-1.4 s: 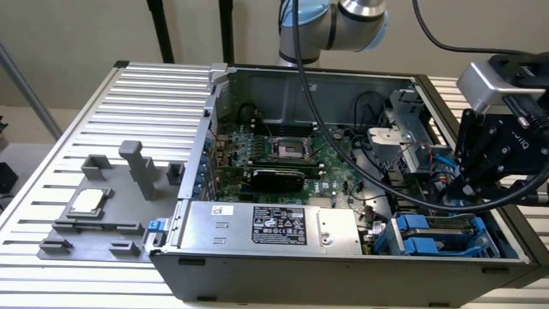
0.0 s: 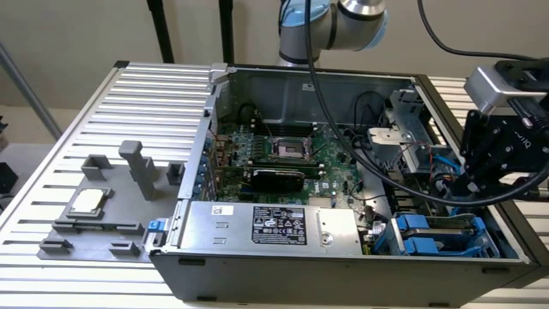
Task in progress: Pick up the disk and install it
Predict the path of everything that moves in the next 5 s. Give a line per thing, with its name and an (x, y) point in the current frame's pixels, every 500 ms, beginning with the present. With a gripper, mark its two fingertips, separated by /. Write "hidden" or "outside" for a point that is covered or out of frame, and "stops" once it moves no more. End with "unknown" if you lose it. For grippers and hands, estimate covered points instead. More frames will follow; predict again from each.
gripper: (457, 189)/(458, 192) (457, 190)/(458, 192) (451, 183)/(459, 200) (437, 178)/(449, 205) (430, 178)/(442, 205) (435, 172)/(448, 199) (447, 163)/(460, 191) (464, 157)/(479, 185) (481, 155)/(496, 183) (490, 162)/(506, 192) (496, 177)/(513, 208)

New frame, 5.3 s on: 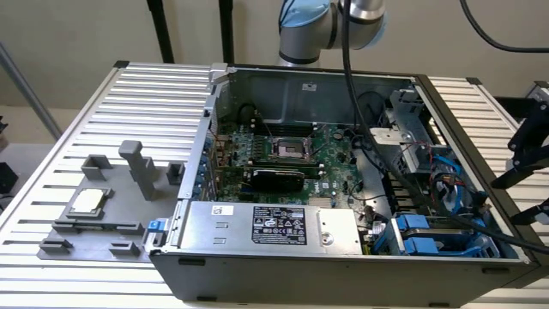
gripper: (498, 186)/(516, 218) (499, 199)/(517, 232) (494, 206)/(511, 240) (483, 210)/(500, 243) (480, 211)/(499, 244) (478, 211)/(499, 245) (476, 210)/(498, 243) (472, 207)/(494, 239) (467, 201)/(489, 232) (463, 197)/(485, 227) (465, 202)/(479, 220)

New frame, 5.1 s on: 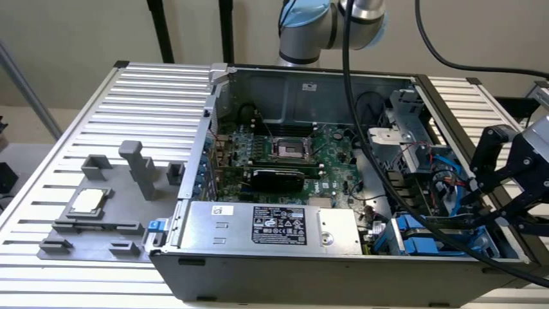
gripper: (466, 202)/(479, 220) (467, 202)/(481, 220) (470, 205)/(478, 216) (470, 206)/(476, 214) (459, 207)/(462, 211) (447, 206)/(451, 211) (448, 206)/(451, 210) (448, 206)/(451, 210) (449, 208)/(452, 212) stops

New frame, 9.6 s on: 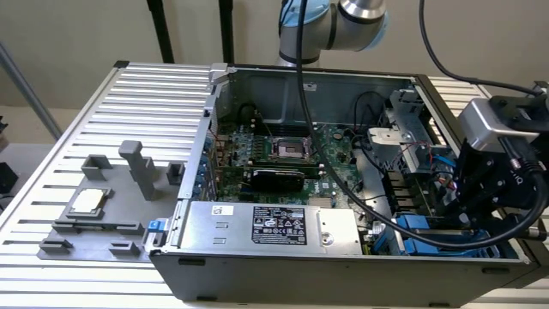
gripper: (448, 215)/(450, 220) (447, 216)/(449, 220) (446, 215)/(448, 220) (446, 215)/(448, 220) (446, 212)/(450, 222) (446, 210)/(450, 221) (438, 209)/(442, 220) (431, 205)/(435, 216) (438, 194)/(442, 205) (440, 186)/(444, 197) (443, 183)/(447, 195)

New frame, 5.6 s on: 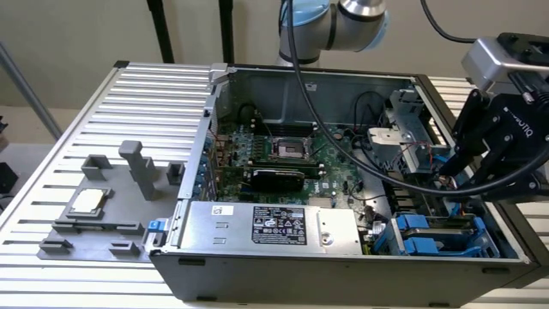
gripper: (447, 173)/(456, 197) (450, 168)/(460, 191) (454, 165)/(464, 187) (459, 173)/(471, 194) (459, 174)/(472, 195) (459, 177)/(473, 197) (459, 180)/(474, 199) (458, 181)/(473, 200) (458, 184)/(472, 200) (459, 188)/(468, 198) (460, 190)/(466, 198)

